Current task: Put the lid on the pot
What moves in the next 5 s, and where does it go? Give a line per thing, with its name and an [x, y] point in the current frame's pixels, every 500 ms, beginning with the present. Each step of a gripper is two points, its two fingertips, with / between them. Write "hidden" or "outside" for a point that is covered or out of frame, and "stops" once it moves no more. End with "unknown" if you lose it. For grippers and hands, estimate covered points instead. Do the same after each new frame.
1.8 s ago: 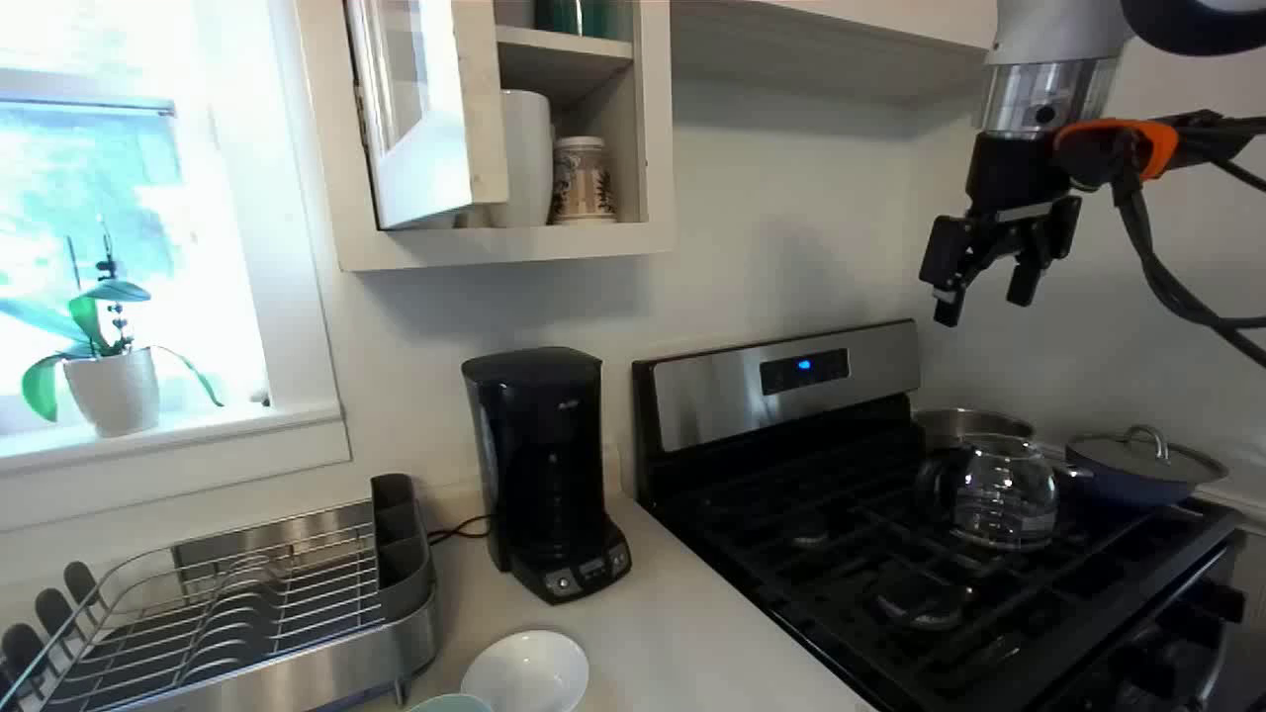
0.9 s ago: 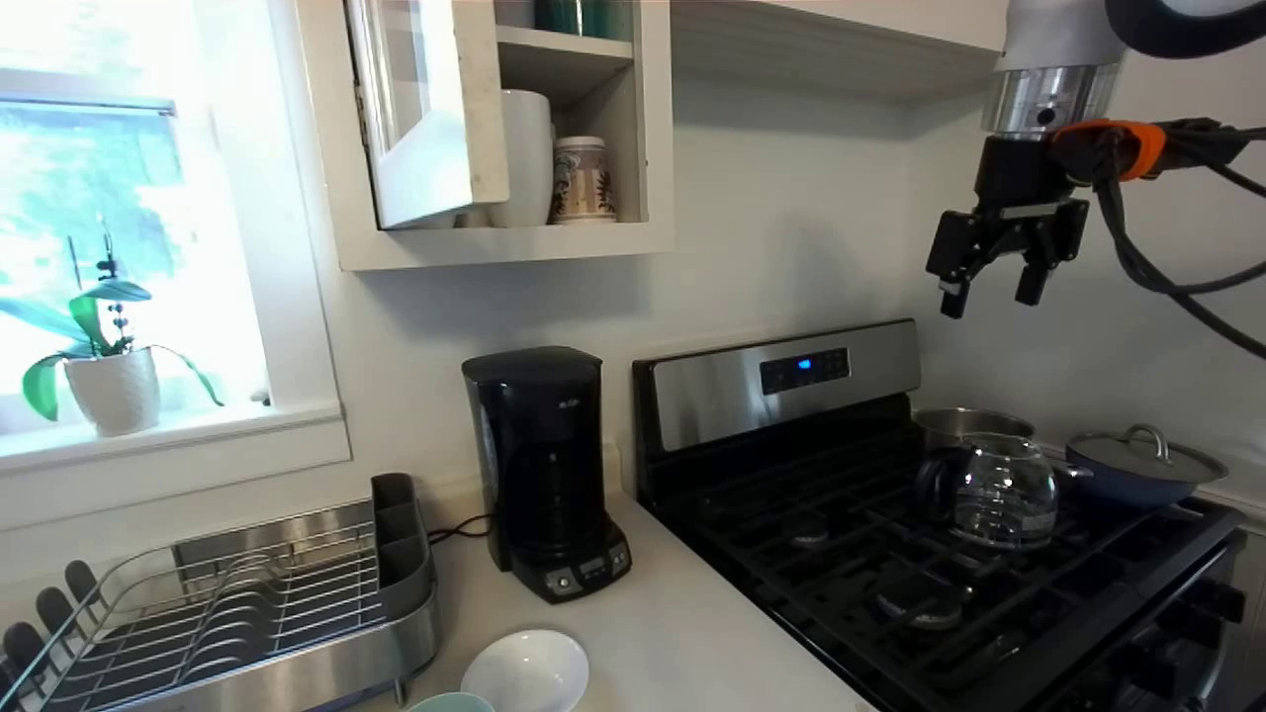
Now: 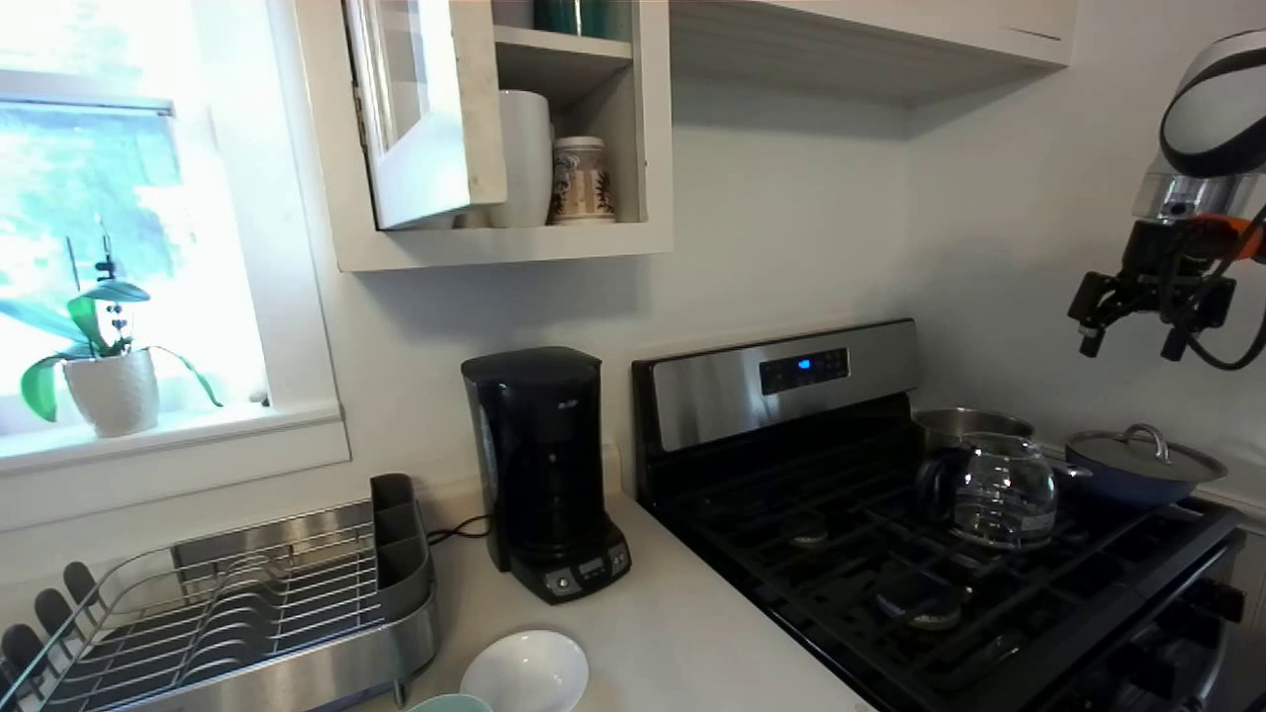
round metal pot lid: [1145, 455] [1145, 455] [1145, 455] [1145, 455] [1145, 455] [1145, 455] [1145, 455] [1146, 455] [1147, 455] [1150, 447] [1145, 421]
gripper: [1168, 359]/[1091, 356] [1176, 358]/[1098, 356] [1177, 362]/[1101, 361] [1189, 371]/[1119, 373] [1193, 395]/[1127, 399] [1168, 424]/[1108, 426] [1169, 431]/[1110, 432] [1163, 440]/[1119, 440] [1153, 442]/[1141, 442] [1156, 437]/[1146, 437] [1155, 410]/[1145, 410]

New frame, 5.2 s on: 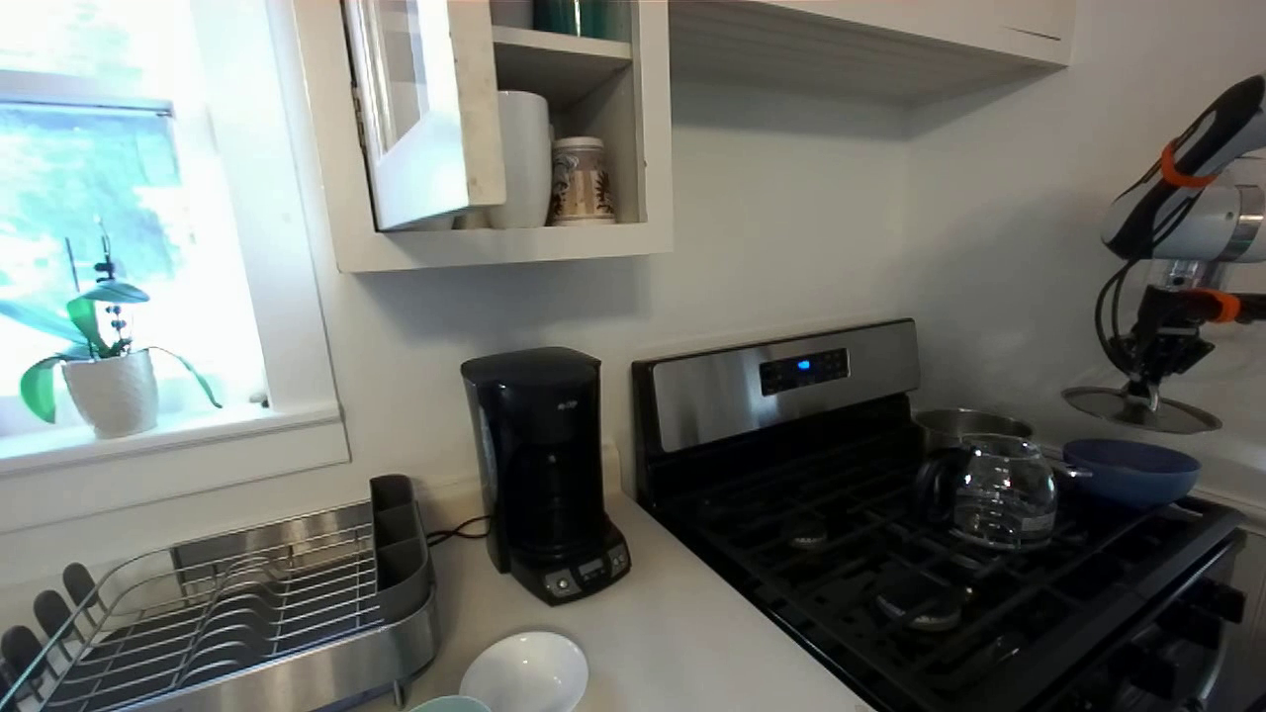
round metal pot lid: [1141, 407] [1085, 367] [1026, 364] [1017, 371] [1001, 385] [984, 397] [967, 409] [969, 417] stops
gripper: [1147, 395]/[1138, 395] [1087, 352]/[1079, 353] [1025, 353]/[1018, 354] [1024, 355]/[1017, 356] [1000, 373]/[994, 374] [981, 387]/[975, 388] [970, 397]/[964, 398] [969, 404]/[962, 405] [973, 405]/[966, 406] [979, 409]/[972, 410] [991, 409]/[969, 412]

